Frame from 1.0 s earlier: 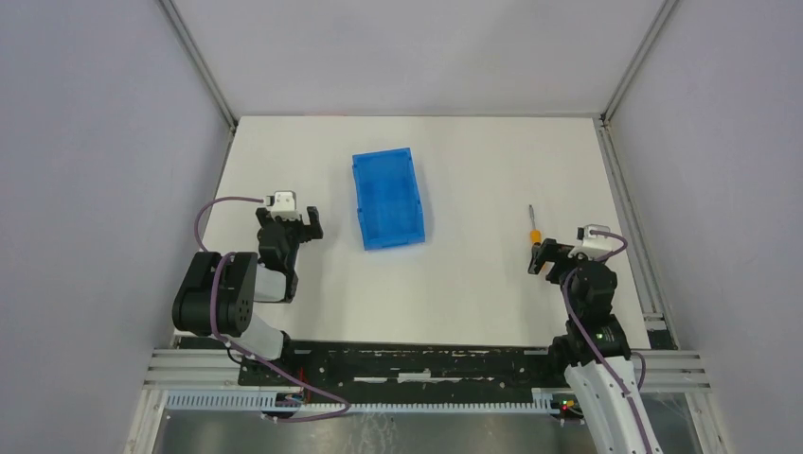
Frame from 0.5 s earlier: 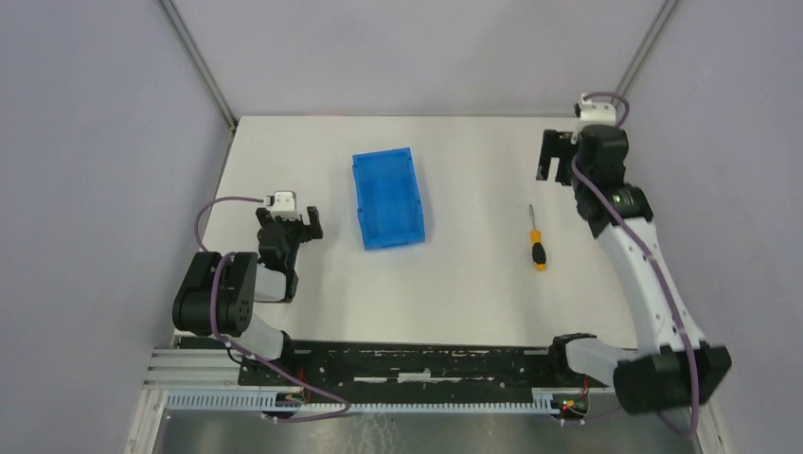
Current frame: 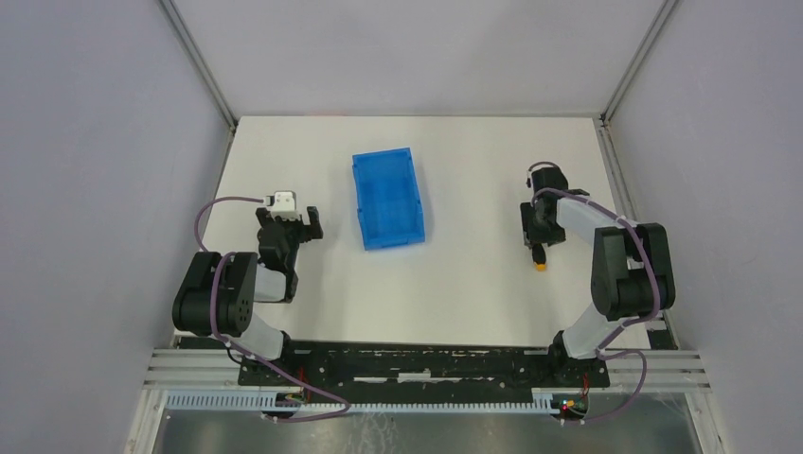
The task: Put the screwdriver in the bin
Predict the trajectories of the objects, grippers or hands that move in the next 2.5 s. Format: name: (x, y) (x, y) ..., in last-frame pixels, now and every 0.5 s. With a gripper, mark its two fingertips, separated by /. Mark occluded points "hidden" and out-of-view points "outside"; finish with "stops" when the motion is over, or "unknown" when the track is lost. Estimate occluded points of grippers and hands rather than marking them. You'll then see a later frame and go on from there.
screwdriver with black and orange handle: (537, 238) (551, 187) (495, 195) (440, 203) (384, 211) (383, 211)
right gripper: (529, 245)/(546, 243) (546, 191)/(558, 188) (491, 201)/(504, 197) (436, 211)/(450, 206) (381, 222)/(395, 215) (412, 198)/(432, 196)

